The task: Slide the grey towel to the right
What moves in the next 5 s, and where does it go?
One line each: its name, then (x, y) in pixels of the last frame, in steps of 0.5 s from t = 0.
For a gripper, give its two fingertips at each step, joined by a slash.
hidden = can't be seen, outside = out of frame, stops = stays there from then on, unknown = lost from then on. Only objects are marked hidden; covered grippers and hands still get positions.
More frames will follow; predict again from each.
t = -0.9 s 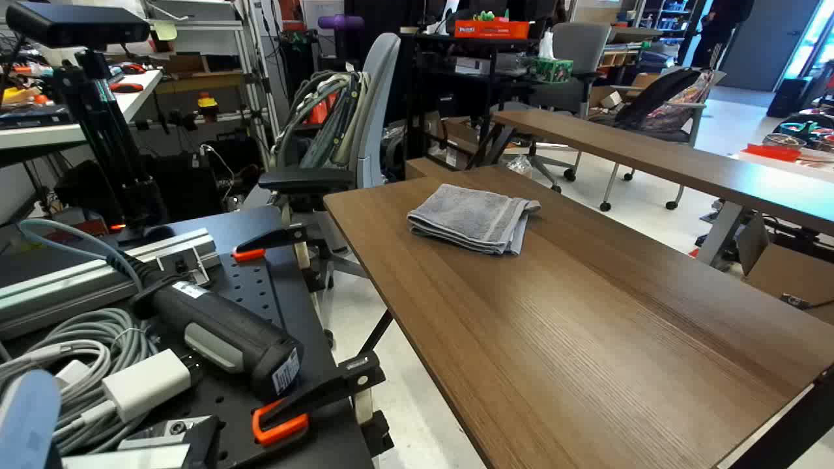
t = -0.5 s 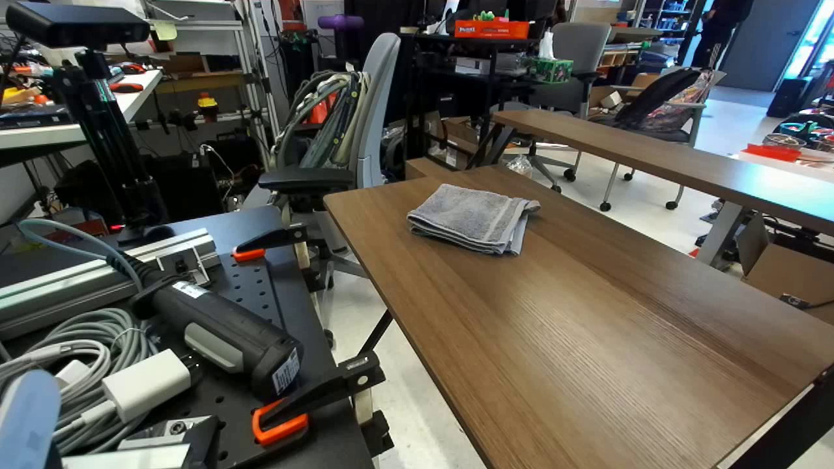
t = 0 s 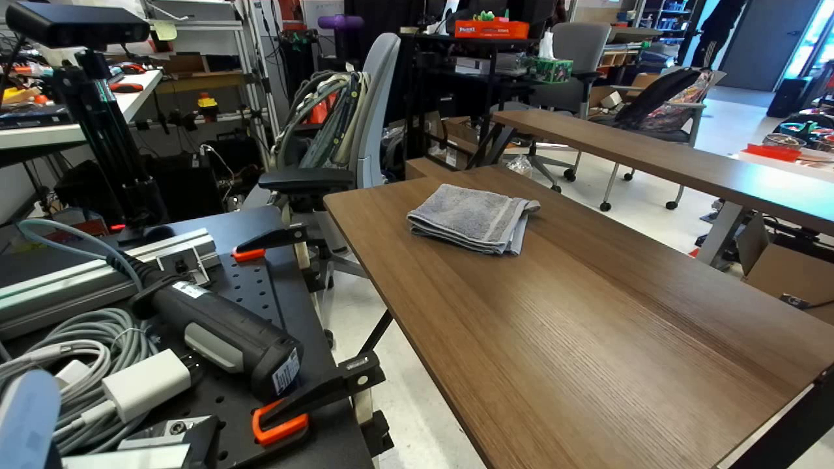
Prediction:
folded grey towel: (472, 218) (472, 218) (472, 218) (472, 218) (472, 218) (472, 218) (472, 218) (472, 218) (472, 218) (474, 219) (487, 225)
gripper: (532, 19)/outside (492, 129)/(420, 94) (444, 238)/(390, 200) (448, 272)/(398, 241) (482, 250)/(431, 235) (510, 229)/(458, 218) (511, 225)/(463, 210) (493, 242)/(449, 221) (493, 239)/(451, 219) (493, 236)/(452, 218) (507, 241)/(465, 221)

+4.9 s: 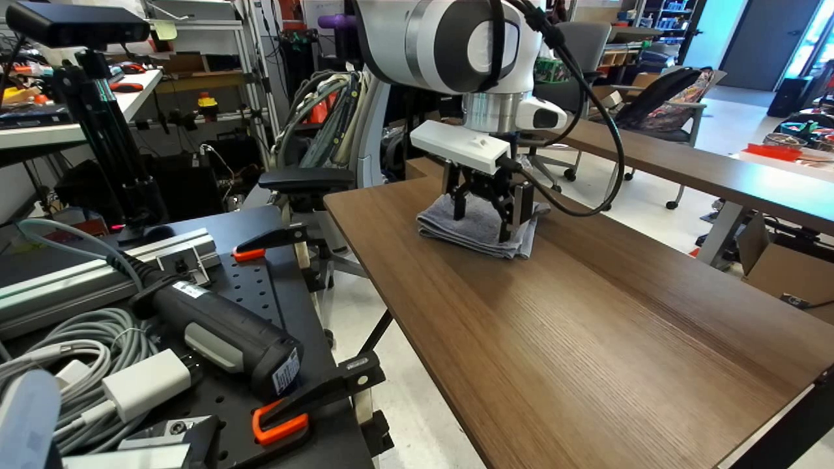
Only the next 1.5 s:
folded grey towel: (482, 223) (502, 233) (529, 252) (555, 271)
gripper: (502, 240)/(461, 220) (527, 250)/(483, 227) (560, 279)/(512, 247) (594, 310)/(540, 270)

